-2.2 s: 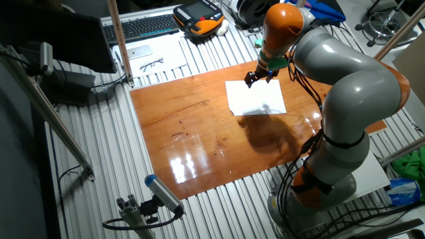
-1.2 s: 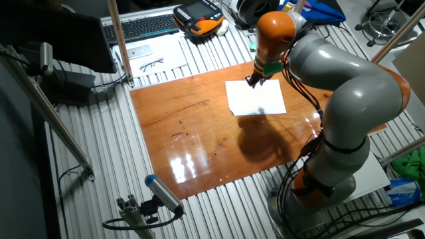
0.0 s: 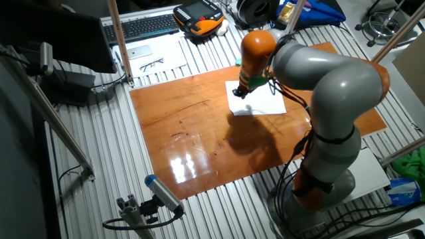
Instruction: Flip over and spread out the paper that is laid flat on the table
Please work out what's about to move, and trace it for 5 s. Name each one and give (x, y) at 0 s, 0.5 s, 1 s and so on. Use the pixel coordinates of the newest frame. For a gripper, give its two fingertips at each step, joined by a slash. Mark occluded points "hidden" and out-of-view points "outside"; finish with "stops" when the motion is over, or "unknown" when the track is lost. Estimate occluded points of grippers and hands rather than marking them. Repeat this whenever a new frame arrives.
gripper: (242, 97)/(242, 97) (238, 103)/(238, 103) (235, 107)/(235, 107) (235, 107)/(235, 107) (234, 107)/(234, 107) (234, 107)/(234, 107) (234, 107)/(234, 107) (233, 106)/(233, 106) (233, 108)/(233, 108) (232, 110)/(233, 110) (228, 113)/(236, 110)

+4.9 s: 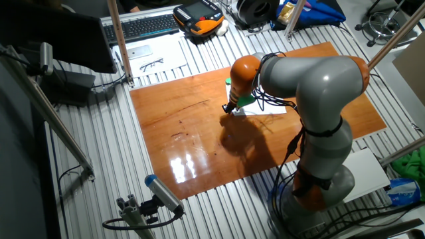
gripper: (229, 112)/(235, 110) (230, 114)/(235, 112) (231, 114)/(235, 112) (231, 115)/(236, 113) (233, 114)/(233, 114) (233, 114)/(233, 114) (235, 109)/(235, 109) (237, 101)/(237, 101) (241, 95)/(241, 95) (245, 93)/(245, 93) (246, 94)/(246, 94)

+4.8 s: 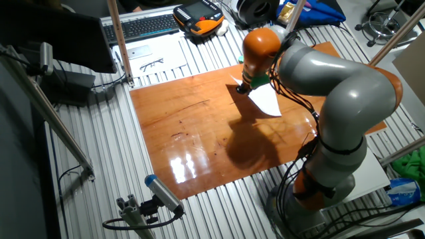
white sheet of paper: (259, 94) (260, 95) (260, 97) (260, 100) (260, 103) (256, 95) (251, 88) (250, 89) (249, 89) (247, 90) (250, 92)
gripper: (246, 94)/(246, 94) (246, 94)/(246, 94) (246, 94)/(246, 94) (246, 94)/(246, 94) (247, 91)/(247, 91) (249, 85)/(249, 85) (253, 78)/(253, 78) (255, 76)/(255, 76) (256, 76)/(256, 76) (256, 76)/(256, 76) (261, 75)/(261, 75)

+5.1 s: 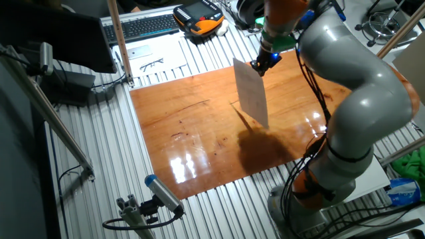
white sheet of paper: (251, 92) (247, 93) (244, 93) (242, 96) (240, 98) (239, 96) (242, 91) (245, 89) (249, 90) (252, 93) (256, 94)
gripper: (261, 75)/(261, 75) (260, 73)/(260, 73) (255, 78)/(255, 78) (254, 81)/(254, 81) (250, 88)/(250, 88) (249, 87)/(249, 87) (253, 75)/(253, 75) (255, 72)/(255, 72) (260, 72)/(260, 72) (265, 74)/(265, 74) (272, 75)/(272, 75)

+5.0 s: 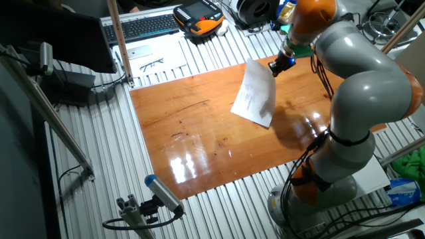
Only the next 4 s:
white sheet of paper: (256, 94) (224, 119) (204, 131) stops
gripper: (273, 75)/(273, 75) (274, 79)/(276, 79) (273, 77)/(275, 77) (272, 72)/(272, 72) (272, 71)/(272, 71) (267, 72)/(267, 72) (270, 78)/(270, 78) (269, 82)/(269, 82) (267, 85)/(267, 85)

